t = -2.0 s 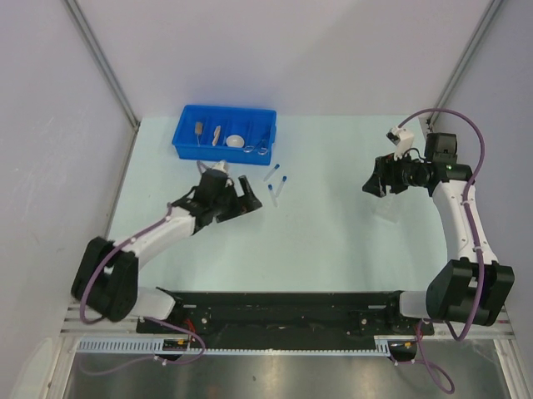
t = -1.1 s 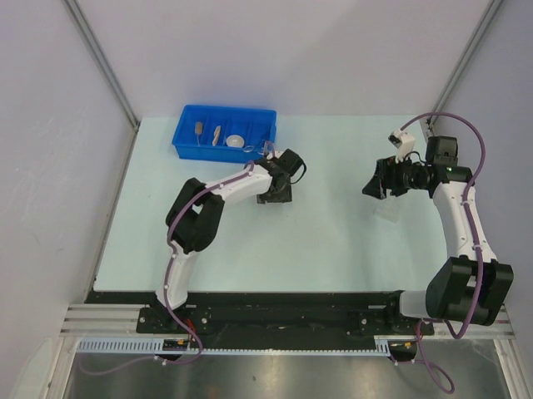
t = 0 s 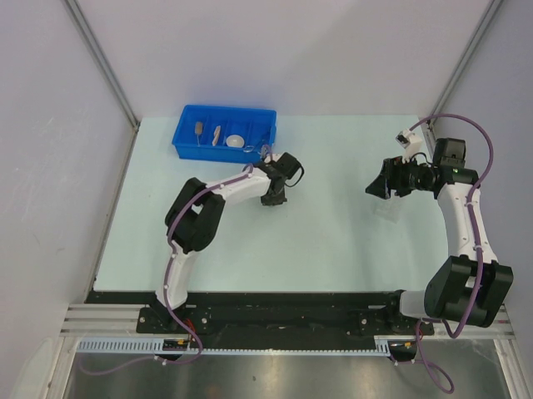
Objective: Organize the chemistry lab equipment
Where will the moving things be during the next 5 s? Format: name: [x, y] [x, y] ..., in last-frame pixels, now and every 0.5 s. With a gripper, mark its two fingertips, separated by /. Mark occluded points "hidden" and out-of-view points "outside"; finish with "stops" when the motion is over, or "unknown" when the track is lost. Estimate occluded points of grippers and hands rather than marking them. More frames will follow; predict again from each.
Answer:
blue-capped test tube: hidden hidden [268, 216] [278, 215] [297, 213] [300, 213] [318, 204] [374, 185] [382, 183] stops
robot's left gripper: [269, 204]/[272, 203] [257, 213]/[259, 213] [248, 226]/[250, 226] [279, 220]/[280, 220] [296, 218]/[297, 219] [298, 218]/[299, 219] [272, 199]/[291, 212] [220, 192]/[245, 201] [212, 193]/[238, 203] stops
robot's right gripper: [367, 190]/[381, 185] [367, 190]/[381, 184] [346, 202]/[358, 192] [310, 218]/[317, 209] [298, 204]/[305, 204] [301, 203]/[302, 203] [314, 200]/[316, 200] [376, 177]/[378, 177] [398, 170]/[401, 170] [396, 173]/[399, 173] [394, 174]/[397, 174]

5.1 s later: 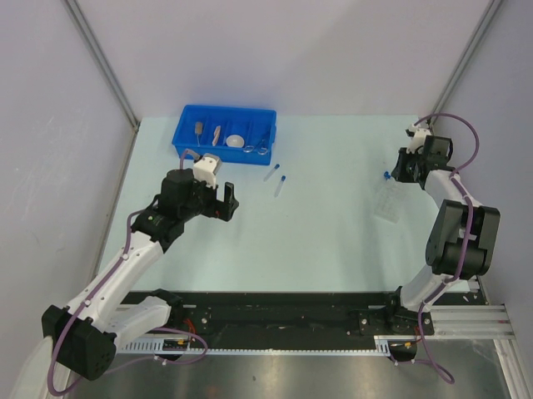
robot's right gripper: [394, 174]/[397, 174] [392, 176]/[394, 176] [390, 179]/[393, 179] [389, 182]/[395, 182] [387, 177]/[402, 177] [382, 160]/[403, 161] [380, 170]/[399, 175] [374, 176]/[393, 181] [364, 177]/[383, 181] [358, 176]/[377, 178] [362, 165]/[382, 167]

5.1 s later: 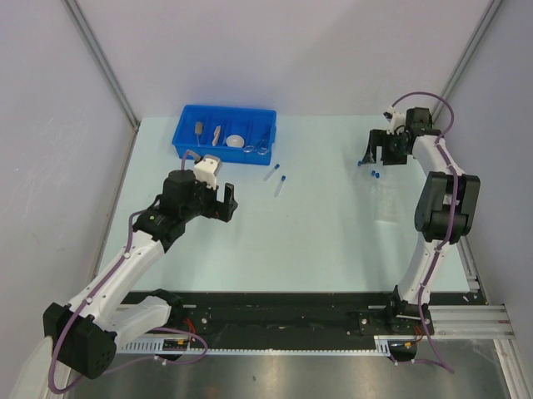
blue-capped test tube: [280, 186] [280, 186] [280, 186] [280, 186] [280, 186] [281, 188] [292, 201] [315, 207] [318, 219] [320, 218] [338, 211]
robot's left gripper: [210, 194]/[236, 204] [216, 197]/[241, 206] [254, 203]/[275, 204] [268, 189]/[287, 193] [273, 192]/[283, 195] [278, 193]/[279, 194] [285, 210]/[285, 210] [313, 218]/[313, 218] [317, 224]/[318, 224] [317, 226]/[318, 227] [295, 210]/[319, 228]
robot's right gripper: [363, 163]/[383, 163] [369, 152]/[389, 147] [359, 182]/[376, 172] [356, 194]/[369, 183] [357, 194]/[369, 184] [357, 195]/[369, 184] [360, 194]/[375, 178] [324, 213]/[332, 205] [320, 212]/[323, 211] [321, 211]/[321, 211] [332, 208]/[332, 208]

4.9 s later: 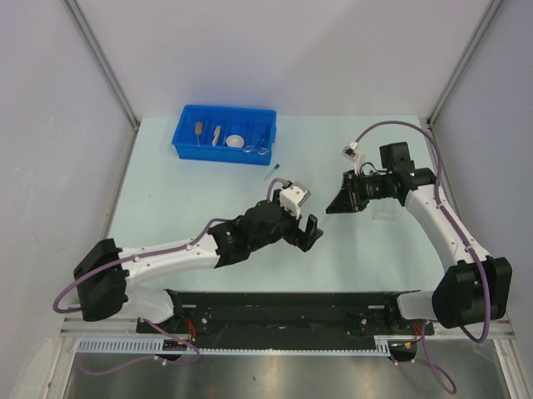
blue-capped test tube: [327, 217] [375, 191] [389, 182] [388, 182] [387, 185] [387, 186] [387, 188] [387, 188] hidden hidden hidden
robot's left gripper: [300, 213]/[322, 231] [252, 206]/[276, 216] [243, 218]/[267, 226] [241, 219]/[265, 227] [240, 220]/[265, 227] [240, 221]/[264, 228] [240, 221]/[264, 228] [246, 203]/[270, 210] [259, 183]/[282, 190] [262, 179]/[279, 186] [263, 178]/[275, 183]
robot's right gripper: [328, 210]/[328, 209] [373, 184]/[374, 183] [392, 172]/[394, 172] [389, 172]/[391, 172] [388, 176]/[390, 175] [386, 179]/[389, 178] [387, 169]/[396, 168] [379, 174]/[389, 171] [364, 189]/[374, 182] [359, 203]/[368, 194] [360, 202]/[369, 193]

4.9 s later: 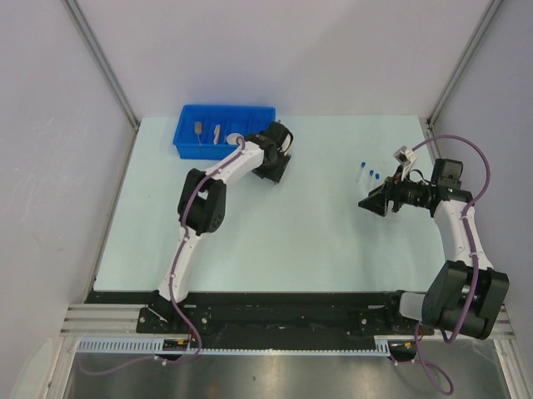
blue-capped test tube: hidden hidden [274, 183] [297, 207] [320, 204] [326, 209] [332, 208] [362, 197] [407, 179] [404, 179] [401, 179]
robot's left gripper: [263, 178]/[275, 183] [264, 178]/[271, 181] [270, 189]/[271, 190] [291, 217]/[293, 218] [315, 215]/[316, 216] [321, 220]/[322, 221] [322, 220]/[323, 221] [273, 186]/[295, 198] [227, 192]/[250, 196] [221, 203]/[244, 207] [221, 206]/[245, 210]
robot's right gripper: [359, 203]/[369, 193] [361, 203]/[370, 193] [361, 203]/[370, 193] [344, 219]/[351, 206] [331, 208]/[338, 201] [326, 201]/[331, 200] [328, 201]/[328, 201] [369, 186]/[370, 186] [410, 171]/[412, 171] [408, 172]/[409, 172] [405, 173]/[406, 173]

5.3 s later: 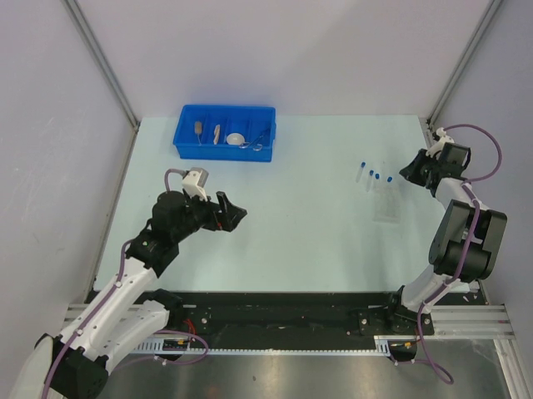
blue-capped test tube: [399, 180] [397, 180] [396, 182] [394, 184] [393, 185] [393, 184] [393, 183] [394, 185] [394, 188] stops
robot's right gripper: [403, 172]/[404, 173] [401, 173]/[402, 174] [398, 175]/[401, 176] [396, 171]/[400, 172] [395, 172]/[398, 173] [395, 170]/[398, 170] [389, 167]/[391, 167] [393, 169]/[396, 169] [393, 172]/[397, 173] [394, 166]/[403, 166] [353, 169]/[367, 163]

